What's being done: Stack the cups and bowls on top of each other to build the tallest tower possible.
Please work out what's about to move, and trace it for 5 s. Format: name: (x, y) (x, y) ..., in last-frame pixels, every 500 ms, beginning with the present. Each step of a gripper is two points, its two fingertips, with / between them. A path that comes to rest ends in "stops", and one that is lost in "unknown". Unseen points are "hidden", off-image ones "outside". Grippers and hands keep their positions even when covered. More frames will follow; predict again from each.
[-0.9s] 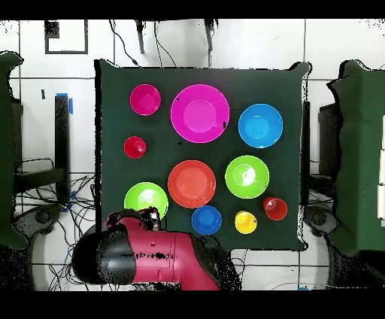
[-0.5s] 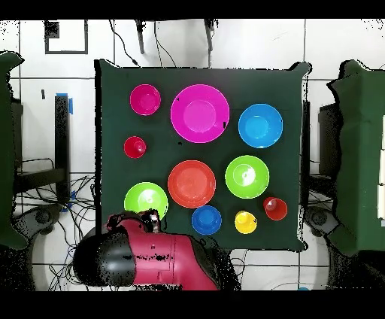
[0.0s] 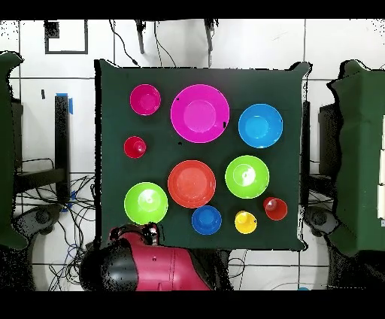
robot gripper: (136, 226)/(146, 225) (136, 241)/(146, 240) (139, 259)/(149, 258) (141, 274)/(151, 273) outside outside outside (135, 271)/(146, 271) (152, 260)/(163, 260) (185, 246)/(197, 249) (192, 243)/(204, 247)

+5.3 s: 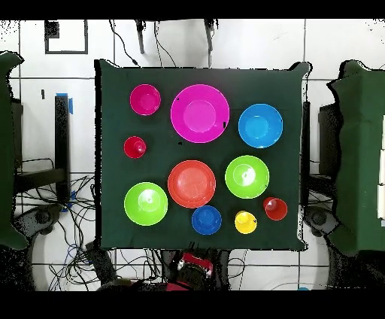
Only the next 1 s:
robot gripper: (192, 243)/(205, 247) (165, 248)/(177, 251) (135, 273)/(146, 275)

